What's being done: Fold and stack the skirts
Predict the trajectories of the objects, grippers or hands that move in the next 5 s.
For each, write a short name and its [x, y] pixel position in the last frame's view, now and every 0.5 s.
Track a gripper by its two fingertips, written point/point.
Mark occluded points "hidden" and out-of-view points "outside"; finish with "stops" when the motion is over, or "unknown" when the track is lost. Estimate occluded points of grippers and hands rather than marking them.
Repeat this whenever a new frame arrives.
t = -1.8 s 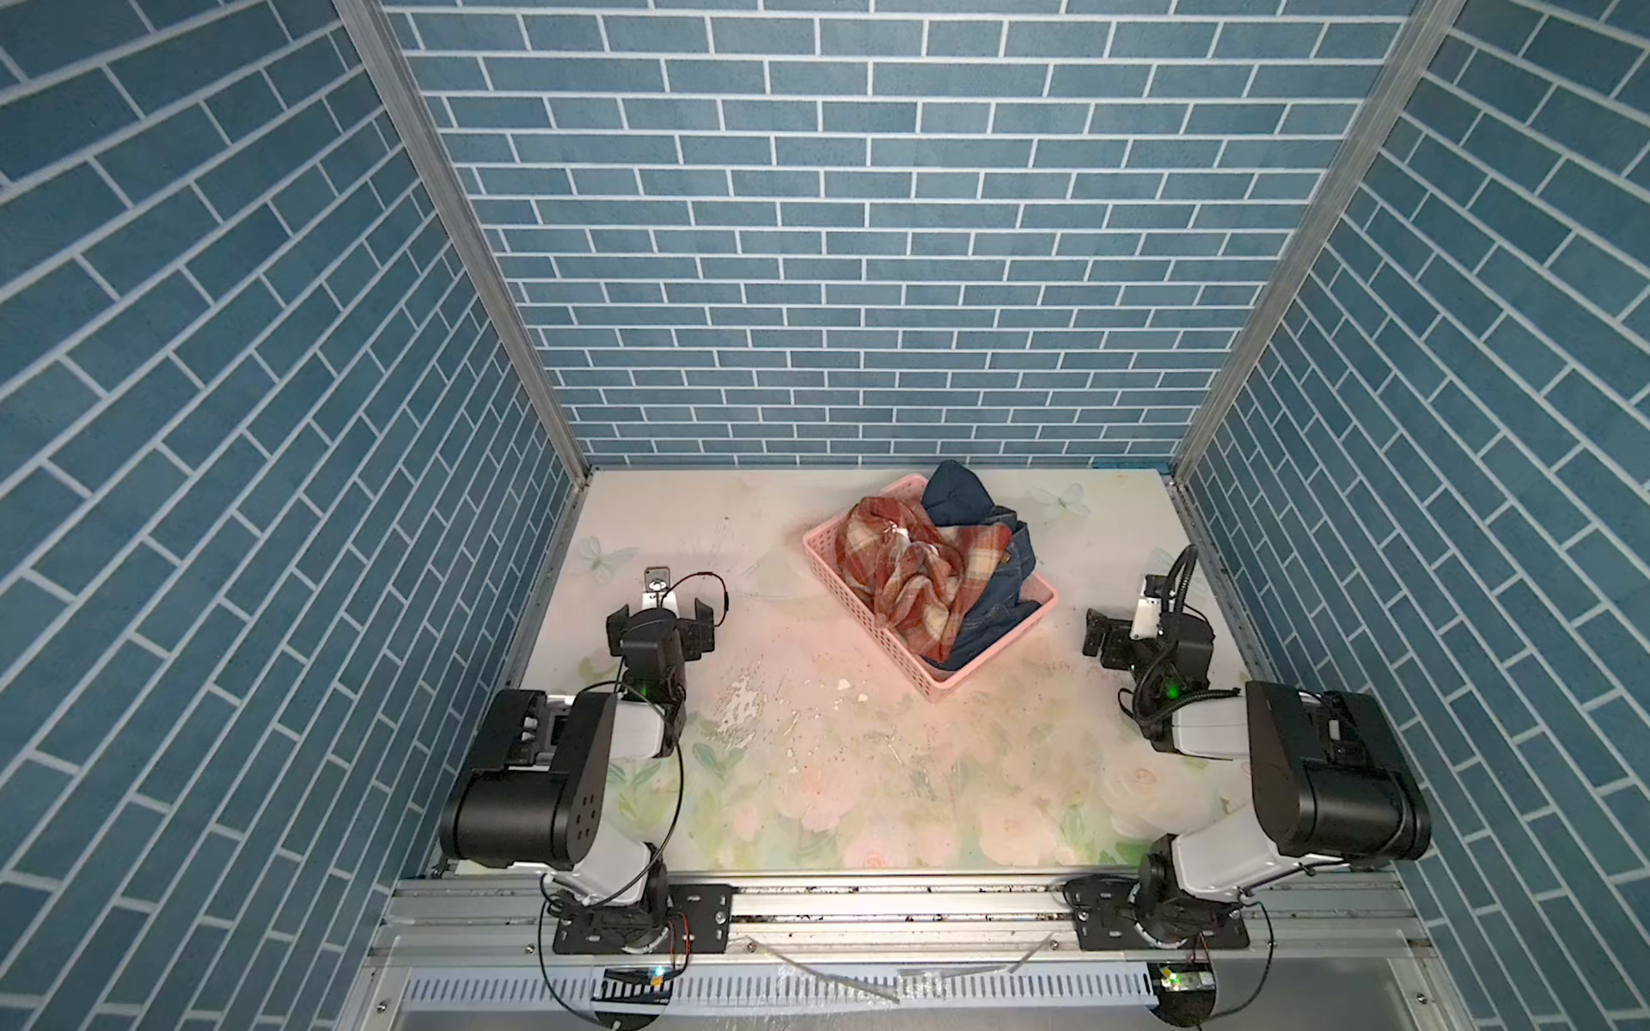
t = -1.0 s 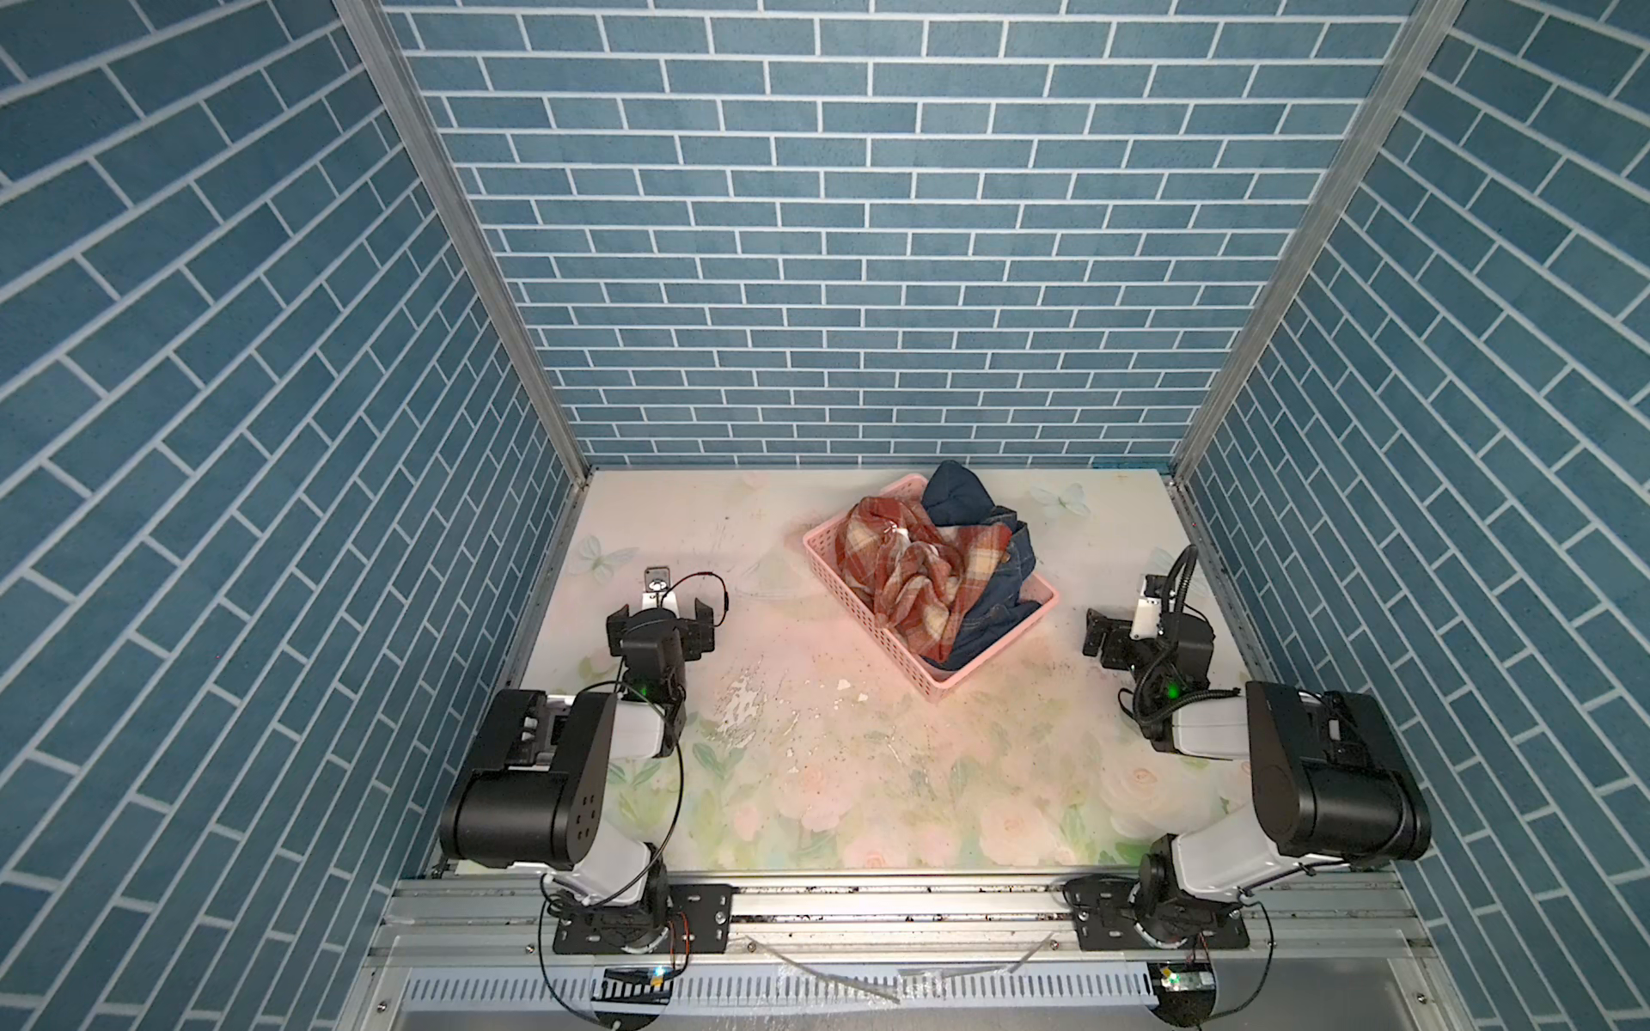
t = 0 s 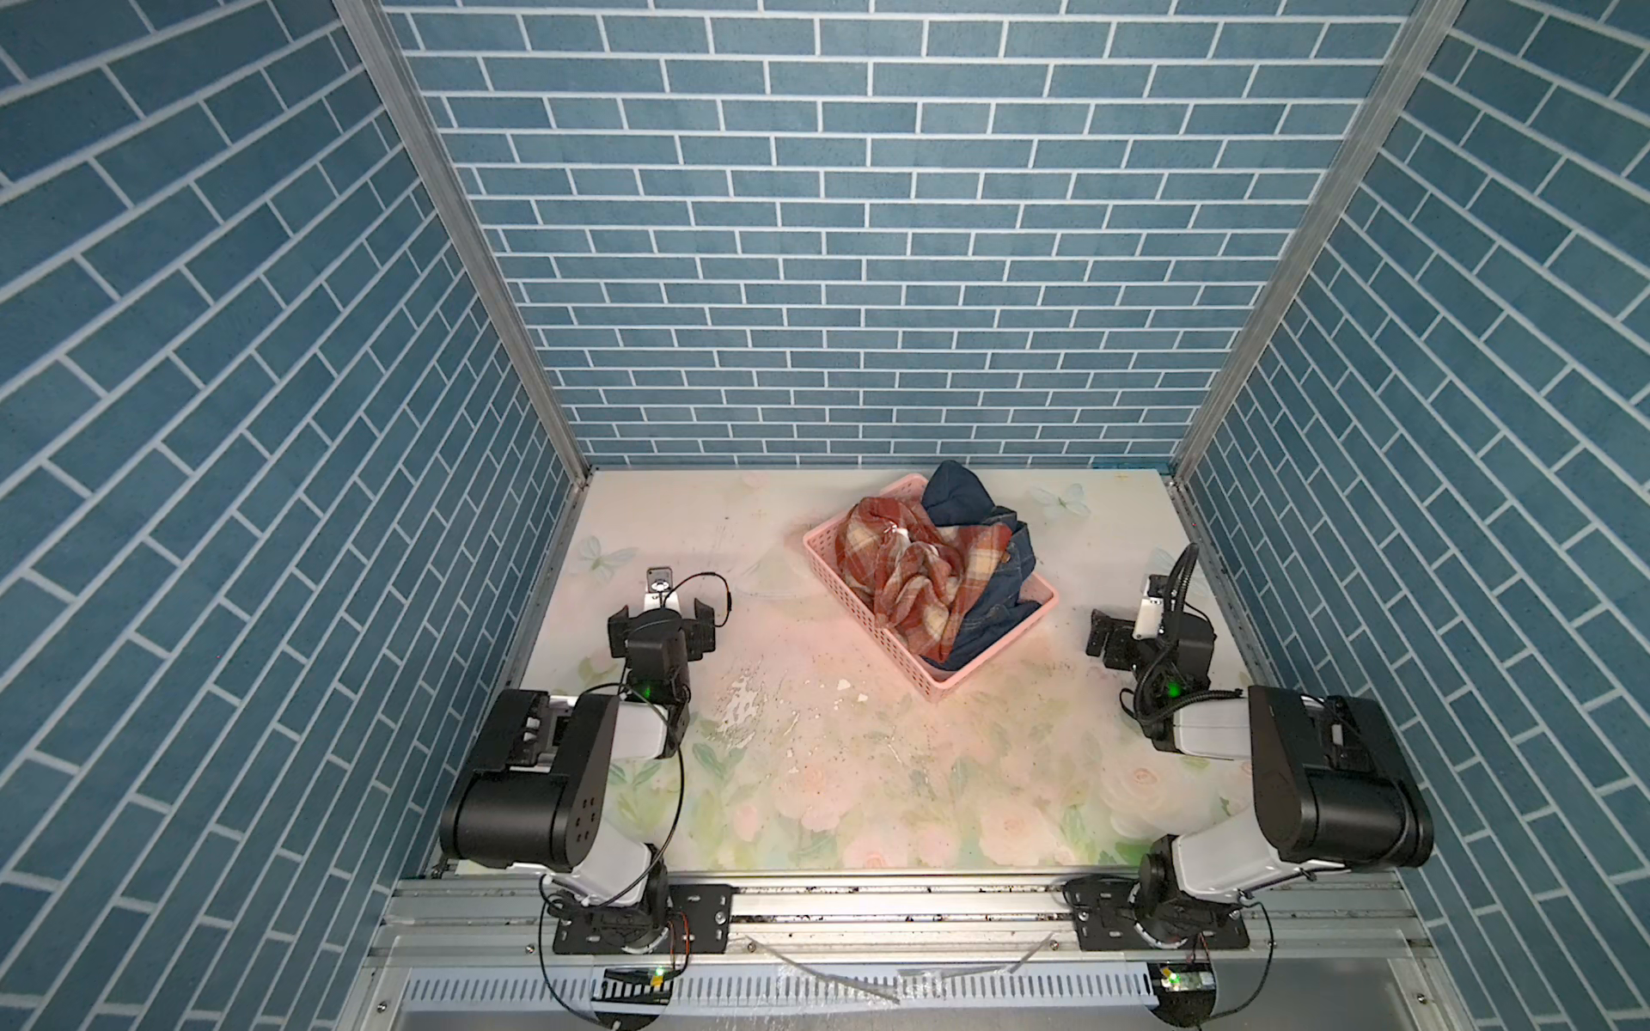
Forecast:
red plaid skirt: [918, 570] [918, 570] [918, 570] [918, 570] [973, 544] [1006, 525] [1015, 519] [1020, 521] [1049, 524] [1113, 526] [1114, 528]
blue denim skirt: [982, 562] [982, 562] [982, 562] [982, 562] [1034, 538] [1069, 517] [1082, 507] [1085, 505] [1114, 512] [1184, 529] [1190, 534]
pink plastic basket: [928, 585] [928, 585] [928, 585] [928, 585] [981, 559] [1018, 542] [1029, 536] [1029, 536] [1060, 540] [1132, 550] [1144, 551]
robot's left gripper: [632, 608]/[695, 603] [636, 603]/[697, 600] [705, 555]/[760, 545] [814, 616]/[846, 597] [886, 599]/[913, 583] [966, 553]/[997, 544] [845, 574]/[881, 566] [827, 591]/[865, 585] [822, 585]/[860, 579] [822, 584]/[860, 579] [807, 586]/[848, 585]
robot's right gripper: [1095, 613]/[1156, 621] [1138, 566]/[1198, 587] [1141, 562]/[1190, 591] [1148, 563]/[1195, 592] [1155, 572]/[1203, 601] [1134, 576]/[1181, 598] [989, 590]/[1025, 579] [996, 600]/[1021, 589] [1013, 600]/[1016, 599] [1074, 604]/[1076, 603] [1077, 591]/[1103, 591]

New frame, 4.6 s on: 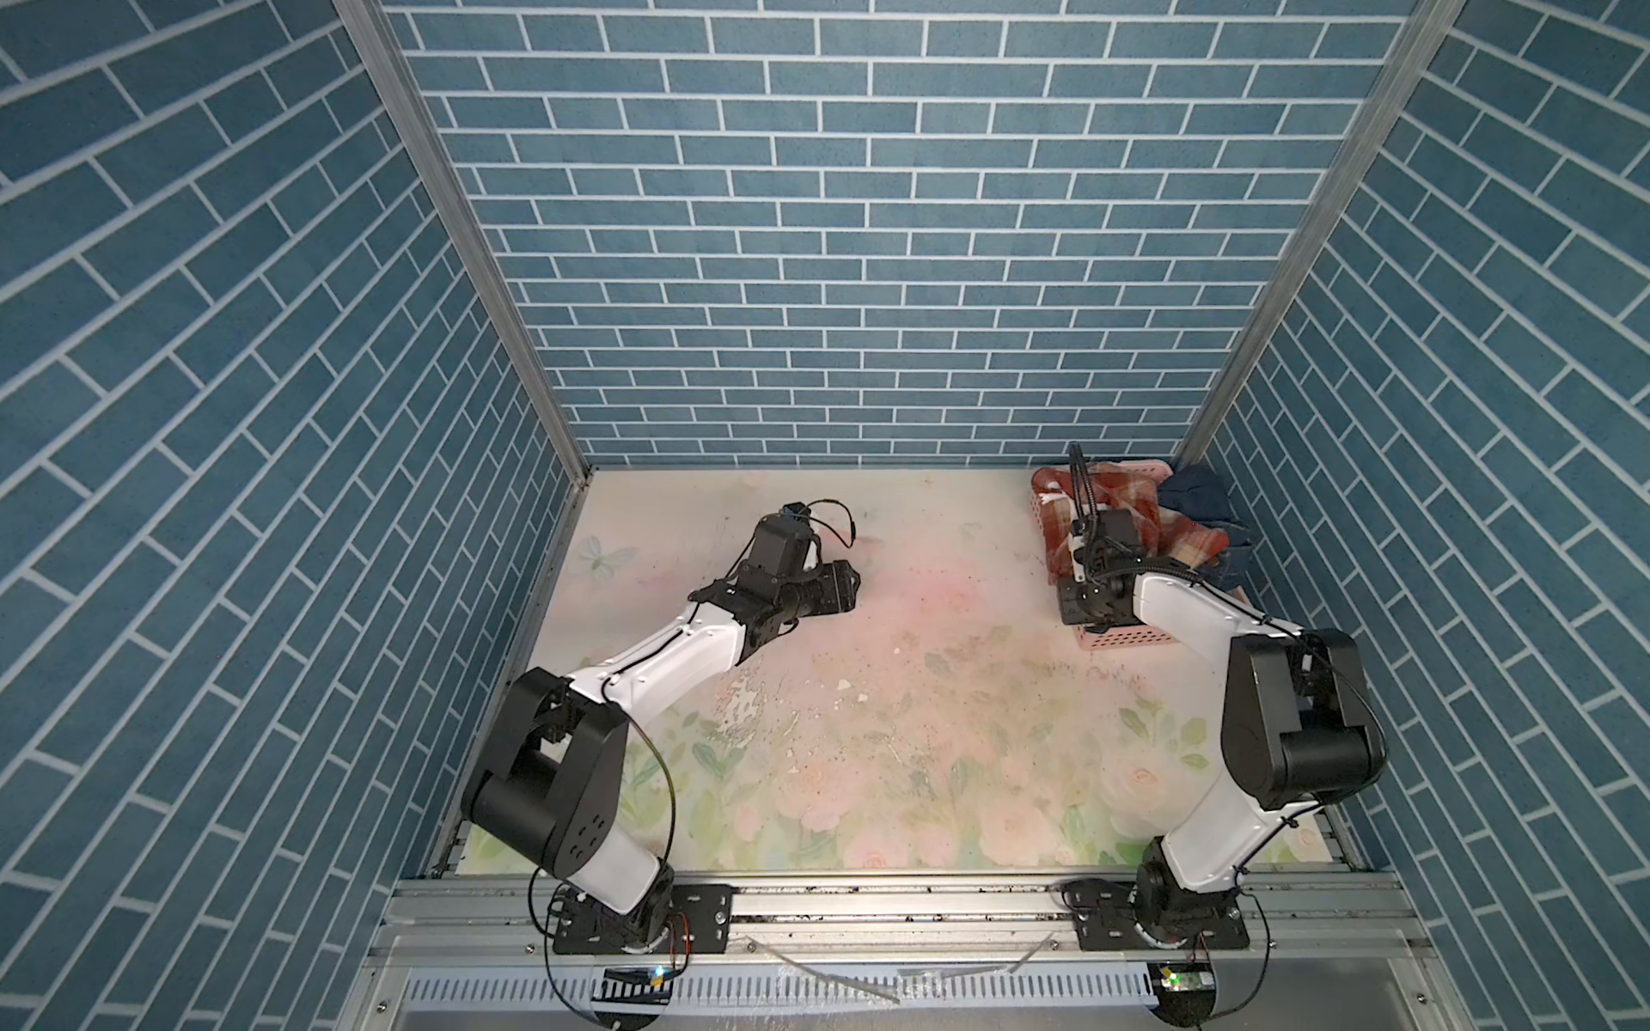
red plaid skirt: [1122, 526] [1113, 529] [1104, 532] [1098, 534] [1098, 535] [1065, 540] [982, 549] [899, 558] [880, 579] [897, 604] [900, 608]
robot's left gripper: [822, 584]/[860, 579] [803, 581]/[846, 581] [787, 558]/[841, 569] [789, 567]/[841, 580] [790, 565]/[843, 578] [787, 563]/[839, 575] [692, 529]/[742, 520] [639, 528]/[688, 512] [646, 530]/[692, 514] [748, 569]/[798, 571] [739, 658]/[787, 658]
robot's right gripper: [1079, 604]/[1081, 604] [1076, 582]/[1107, 583] [1090, 511]/[1131, 510] [1104, 548]/[1149, 548] [1129, 536]/[1176, 539] [1123, 533]/[1124, 533] [1042, 390]/[1044, 390] [860, 424]/[862, 424] [937, 490]/[956, 485] [973, 591]/[1021, 579] [942, 640]/[985, 624]

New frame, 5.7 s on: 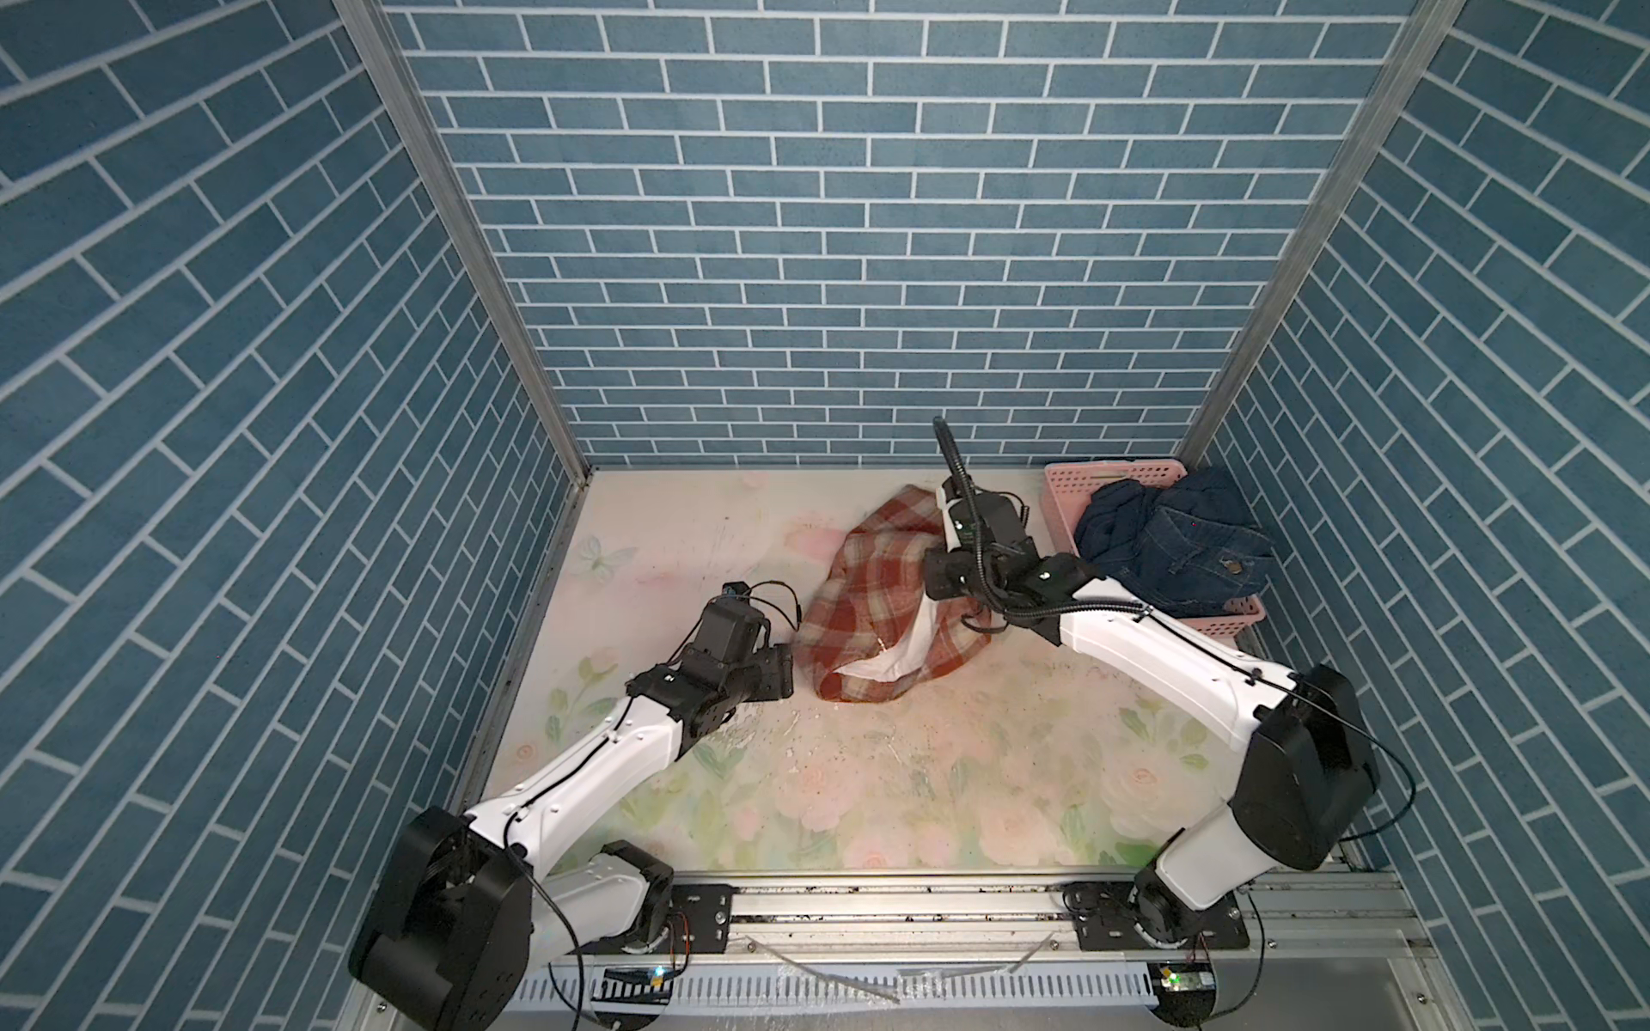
red plaid skirt: [892, 601] [901, 591] [909, 581] [915, 574] [925, 553] [922, 510] [880, 472] [851, 554] stops
robot's left gripper: [745, 664]/[792, 661] [796, 666]/[838, 669] [835, 679]/[877, 690] [878, 676]/[919, 693] [895, 635]/[895, 635] [768, 443]/[769, 443] [747, 384]/[748, 384] [751, 651]/[807, 659] [735, 671]/[791, 666] [735, 679]/[785, 664] [765, 656]/[767, 656]
robot's right gripper: [932, 558]/[934, 557] [928, 505]/[931, 505] [930, 479]/[933, 479] [937, 476]/[939, 476] [962, 457]/[965, 457] [992, 371]/[995, 372] [983, 377]/[985, 378] [983, 599]/[1025, 609] [971, 638]/[1008, 646] [966, 625]/[992, 635] [971, 625]/[974, 626]

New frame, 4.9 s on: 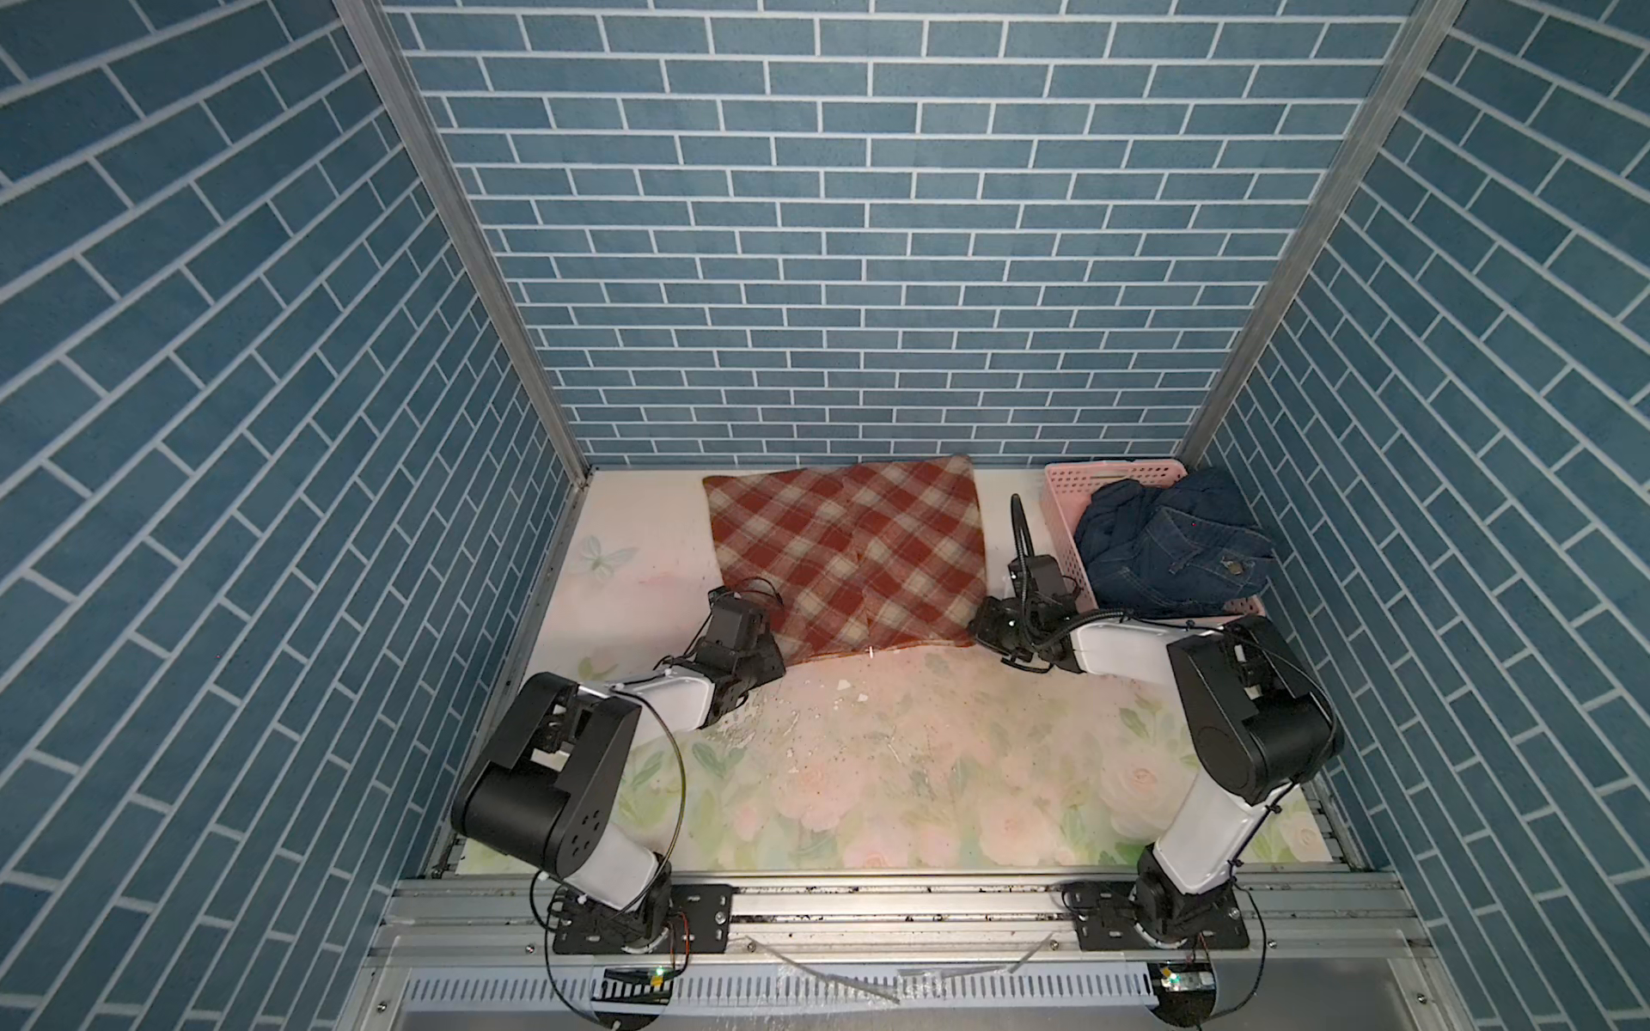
red plaid skirt: [851, 554] [851, 570] [856, 599] [848, 611] [830, 611] [812, 611] [806, 612] [809, 613] [864, 598] stops
robot's left gripper: [758, 659]/[774, 653] [756, 661]/[758, 660] [720, 729]/[765, 715] [720, 714]/[767, 698] [745, 709]/[767, 700] [756, 701]/[758, 701] [752, 705]/[754, 704] [794, 708]/[796, 707] [915, 709]/[965, 709] [792, 660]/[839, 652] [747, 653]/[793, 642]
robot's right gripper: [970, 626]/[972, 628] [984, 633]/[986, 634] [997, 676]/[1025, 686] [988, 656]/[1010, 667] [974, 625]/[975, 625] [841, 591]/[842, 591] [776, 635]/[810, 630] [966, 565]/[1001, 579] [1038, 575]/[1081, 590] [1002, 625]/[1039, 639] [969, 632]/[999, 645]

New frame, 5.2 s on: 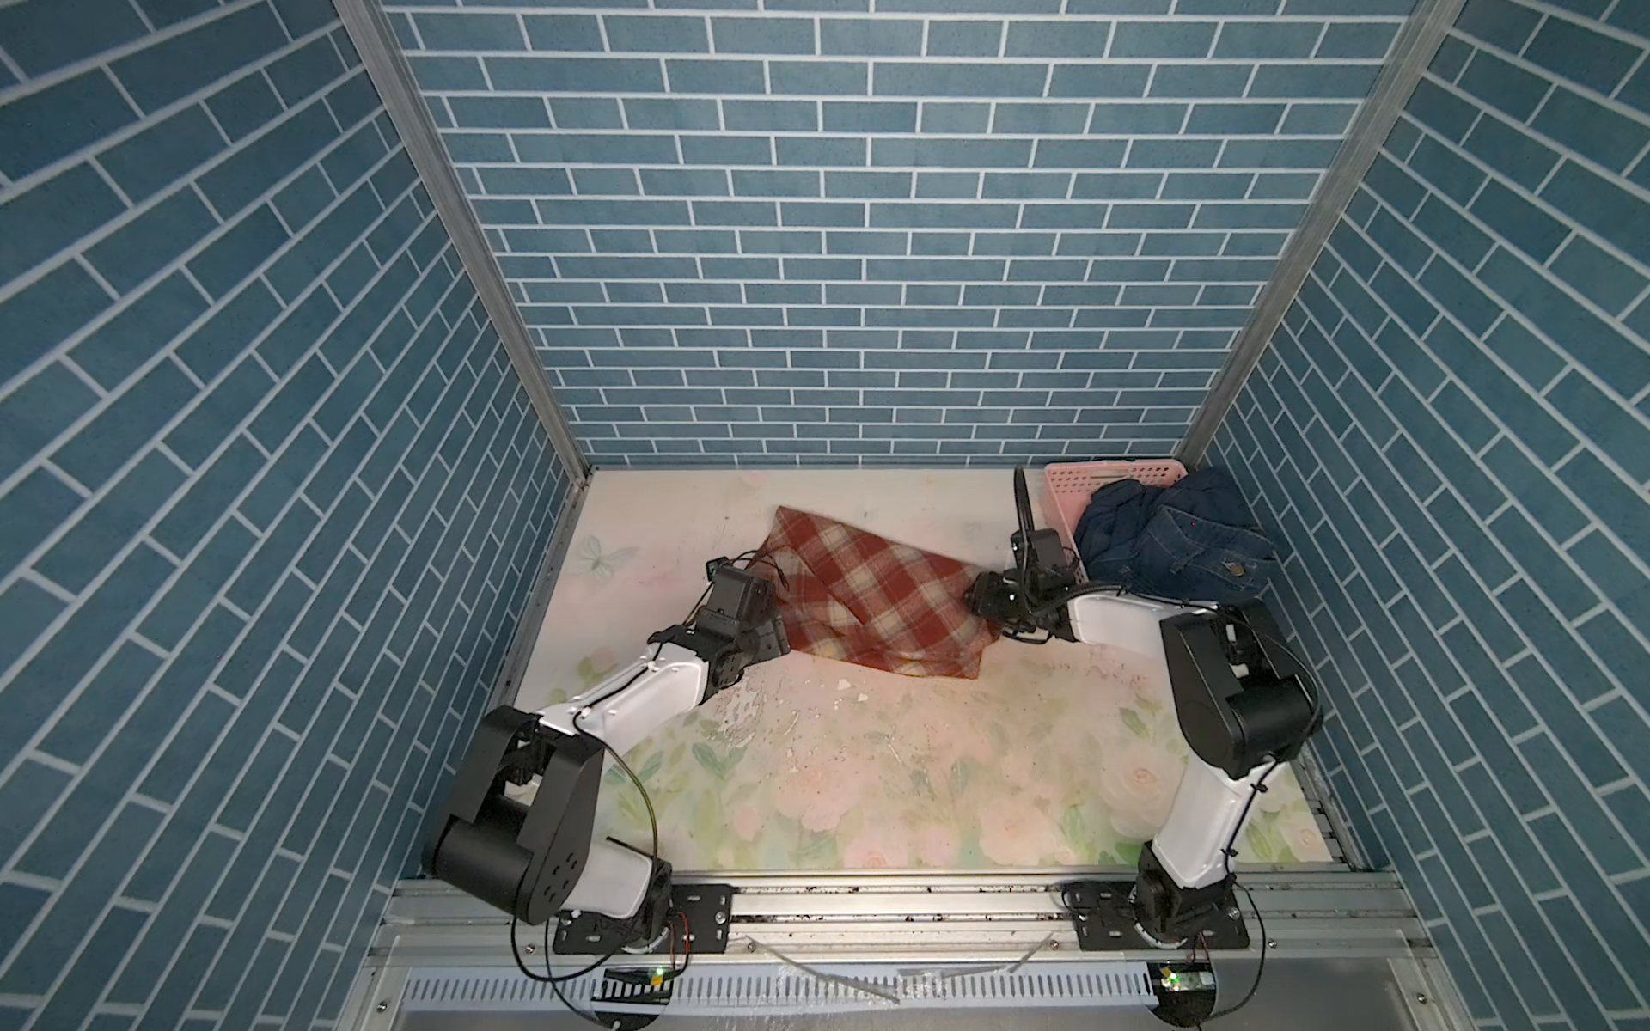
robot's left gripper: [733, 642]/[778, 629] [729, 611]/[771, 593] [745, 560]/[780, 542] [760, 561]/[778, 554] [772, 551]/[772, 550] [767, 522]/[771, 521] [761, 567]/[792, 560] [775, 556]/[776, 556] [756, 497]/[757, 497] [704, 639]/[743, 626] [719, 579]/[757, 563]
robot's right gripper: [964, 597]/[989, 606] [966, 516]/[997, 524] [983, 572]/[1015, 579] [979, 580]/[1011, 587] [986, 590]/[996, 592] [983, 550]/[985, 551] [980, 567]/[982, 567] [978, 564]/[980, 564] [973, 549]/[975, 549] [975, 628]/[999, 634] [987, 610]/[1013, 618]

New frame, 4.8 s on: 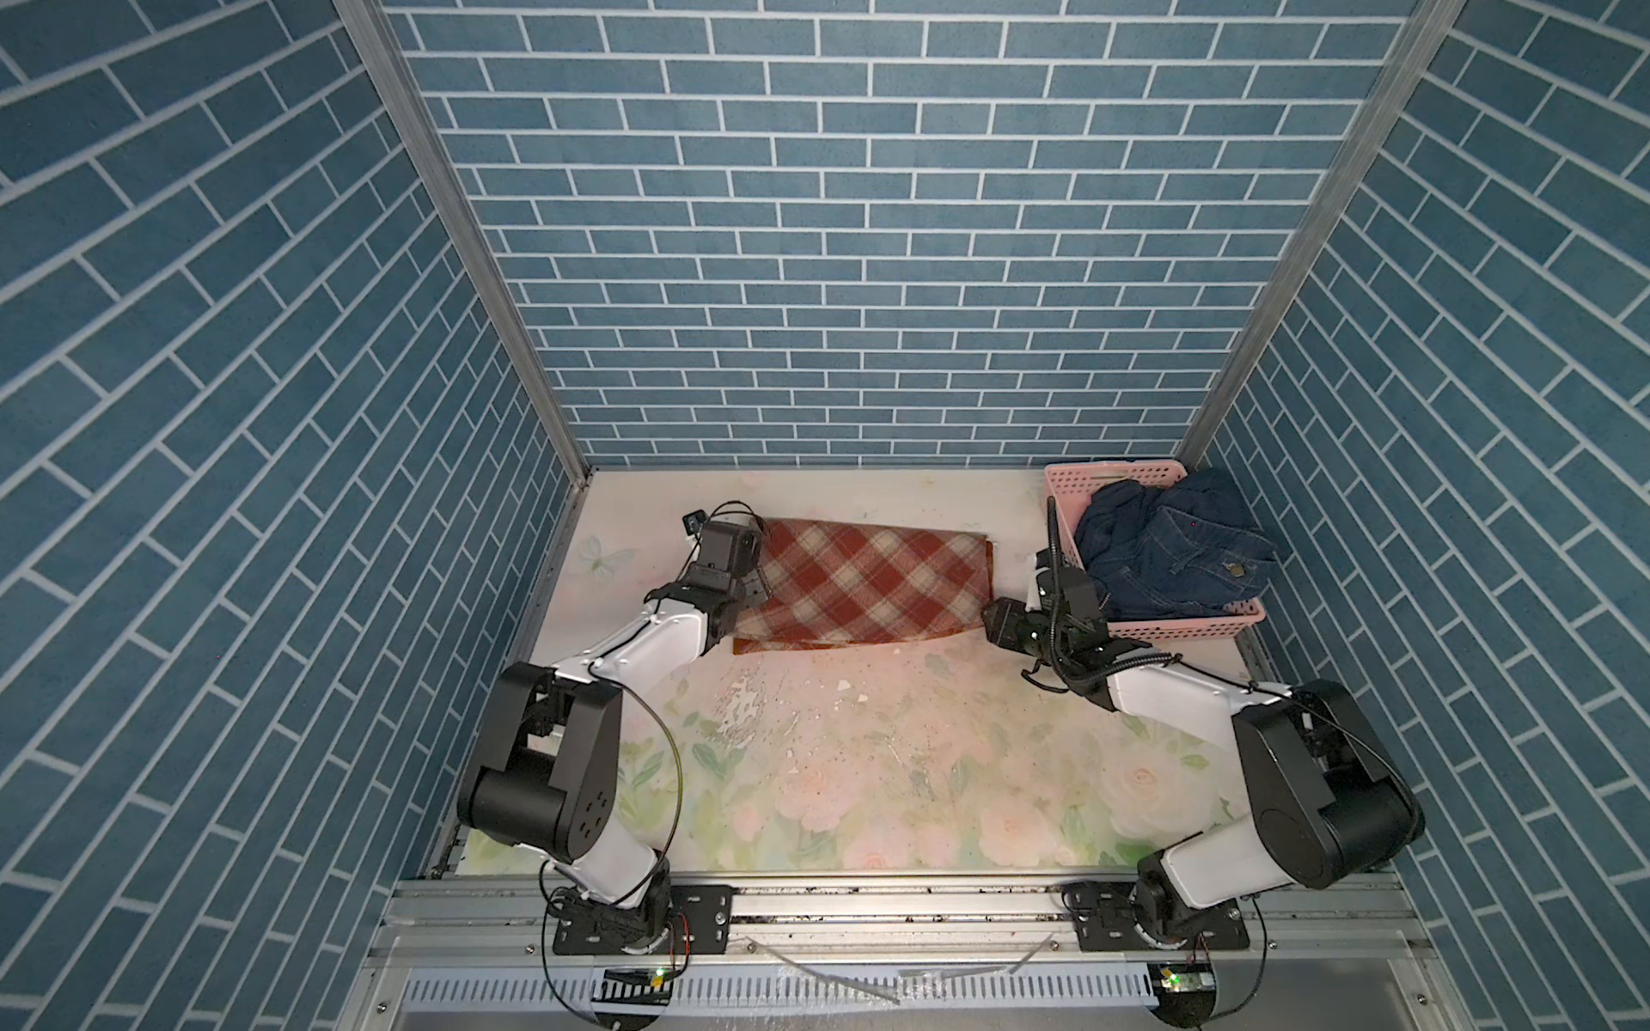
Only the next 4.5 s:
red plaid skirt: [861, 583] [861, 583] [860, 588] [858, 593] [858, 593] [859, 589] [861, 568] [864, 546] [864, 564] [864, 581]
robot's left gripper: [714, 589]/[752, 573] [732, 596]/[761, 584] [742, 620]/[744, 620] [729, 636]/[753, 625] [711, 658]/[737, 638] [738, 646]/[739, 645] [733, 567]/[735, 566] [722, 447]/[724, 446] [735, 542]/[736, 541] [746, 617]/[747, 616]
robot's right gripper: [984, 610]/[1009, 618] [988, 611]/[1014, 619] [976, 605]/[1000, 613] [983, 613]/[985, 614] [982, 611]/[985, 612] [983, 611]/[985, 612] [980, 536]/[982, 537] [974, 433]/[977, 434] [983, 521]/[985, 522] [994, 595]/[996, 596]

